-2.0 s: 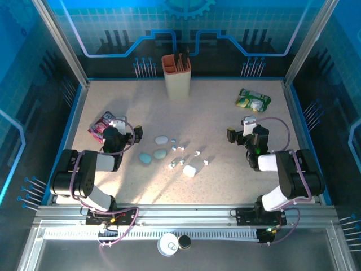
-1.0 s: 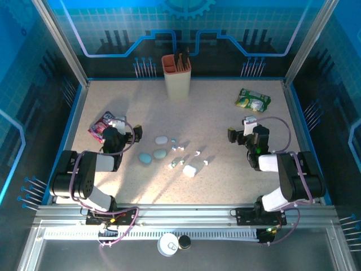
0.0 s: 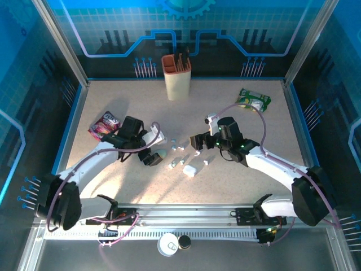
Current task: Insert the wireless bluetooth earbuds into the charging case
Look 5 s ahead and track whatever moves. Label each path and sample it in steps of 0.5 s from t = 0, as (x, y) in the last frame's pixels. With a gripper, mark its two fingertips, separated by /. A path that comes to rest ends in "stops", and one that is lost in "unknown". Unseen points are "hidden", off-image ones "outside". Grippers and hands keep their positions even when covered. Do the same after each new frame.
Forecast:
mint green charging case: (160, 154) (160, 154) (160, 154) (166, 149) (179, 137) (186, 137) (187, 137) (191, 128) (195, 120) (199, 112) (200, 111)
robot's left gripper: (153, 141)/(161, 157) (156, 150)/(160, 163) (158, 152)/(160, 159) (159, 147)/(161, 153) (177, 135)/(179, 142) (184, 134)/(186, 141) (185, 135)/(187, 143) (188, 124)/(194, 140) (189, 106)/(198, 124) (194, 105)/(200, 122) (199, 107)/(202, 119)
robot's right gripper: (193, 138)/(209, 131) (194, 141)/(210, 136) (195, 143)/(211, 138) (204, 137)/(220, 139) (193, 133)/(200, 140) (190, 135)/(193, 140) (190, 136)/(192, 138) (195, 128)/(196, 130) (202, 119)/(202, 121) (205, 112)/(204, 115) (206, 110)/(205, 113)

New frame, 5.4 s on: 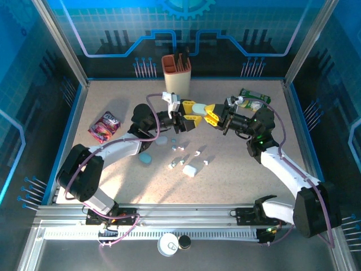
mint green charging case: (200, 110) (200, 109) (200, 109) (200, 110) (200, 110) (200, 112) (198, 115) (195, 117) (195, 117) (194, 117) (189, 115)
robot's left gripper: (200, 107)/(202, 117) (200, 108)/(202, 118) (200, 109)/(202, 117) (201, 109)/(202, 118) (201, 110)/(202, 117) (201, 112)/(202, 118) (197, 116)/(199, 122) (196, 118)/(197, 125) (194, 118)/(196, 124) (193, 120)/(195, 126) (191, 120)/(192, 126)
robot's right gripper: (206, 110)/(205, 113) (206, 109)/(205, 112) (206, 110)/(205, 112) (206, 110)/(205, 113) (205, 111)/(205, 114) (212, 105)/(209, 117) (217, 102)/(228, 102) (201, 125)/(213, 109) (198, 123)/(211, 106) (201, 112)/(216, 97) (211, 107)/(228, 98)

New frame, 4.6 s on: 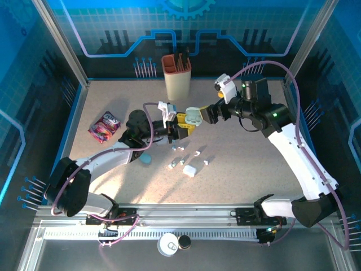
mint green charging case: (193, 117) (188, 115) (175, 107) (174, 108) (173, 109) (173, 109) stops
mint green earbud: (182, 162) (182, 162) (182, 162) (182, 162) (182, 162) (181, 162) (181, 162) (181, 163) (199, 149) (212, 143) (212, 142)
robot's left gripper: (193, 120)/(195, 126) (188, 118)/(190, 124) (175, 110)/(178, 116) (174, 110)/(176, 117) (173, 111)/(176, 118) (173, 113)/(176, 119) stops
robot's right gripper: (202, 109)/(218, 96) (214, 109)/(230, 103) (196, 141)/(208, 142) (184, 155)/(194, 156) (180, 161)/(189, 161) (179, 162)/(188, 161) (179, 161)/(185, 161) (181, 162)/(184, 162) (198, 146)/(201, 146) (211, 142)/(216, 142) (211, 143)/(219, 145)

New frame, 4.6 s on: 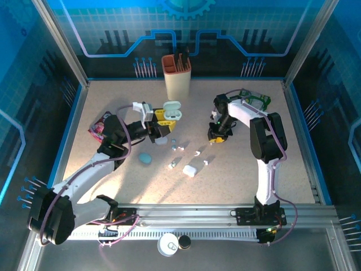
mint green charging case: (173, 111) (172, 112) (172, 113) (172, 113) (172, 113) (171, 113) (169, 115) (162, 111) stops
robot's left gripper: (173, 114)/(175, 120) (172, 115)/(175, 121) (172, 116)/(175, 122) (172, 116)/(175, 122) (172, 116)/(175, 123) (172, 116)/(175, 123) (169, 118)/(172, 124) (162, 114)/(165, 120) stops

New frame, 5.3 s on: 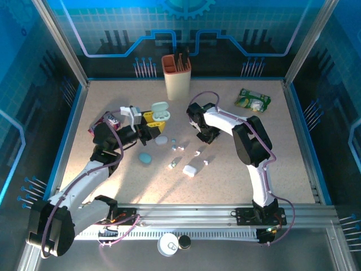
mint green charging case: (161, 112) (163, 113) (166, 114) (170, 115) (176, 115) (179, 115) (179, 115) (178, 113) (176, 111) stops
mint green earbud: hidden hidden hidden (216, 140) (207, 130) (191, 121) (183, 121) (182, 117) (180, 114) stops
robot's left gripper: (161, 115)/(164, 121) (161, 115)/(164, 121) (163, 117)/(166, 122) (171, 118)/(173, 124) (176, 117)/(178, 124) (179, 119)/(181, 125) (180, 119)/(182, 125) (180, 119)/(182, 125) (178, 115)/(180, 121) (175, 111)/(177, 118) (174, 111)/(177, 118)
robot's right gripper: (212, 141)/(214, 138) (212, 141)/(214, 139) (219, 137)/(222, 137) (216, 137)/(217, 138) (209, 127)/(211, 127) (191, 118)/(192, 117) (185, 119)/(187, 118) (185, 120)/(188, 118) (196, 121)/(201, 118) (192, 137)/(199, 138) (175, 158)/(181, 157)

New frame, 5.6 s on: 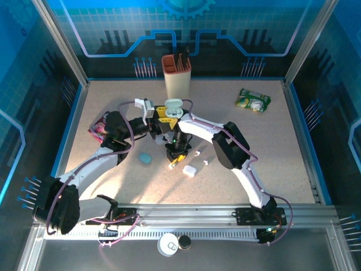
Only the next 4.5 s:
mint green earbud: (173, 164) (175, 164) (192, 155) (214, 144) (223, 140) hidden (221, 139) stops
robot's right gripper: (174, 163)/(178, 161) (175, 162)/(176, 162) (184, 157)/(185, 157) (220, 136)/(221, 136) (219, 137)/(226, 139) (216, 141)/(223, 143) (214, 143)/(222, 144) (215, 132)/(223, 134) (215, 138)/(223, 139) (217, 138)/(226, 139)

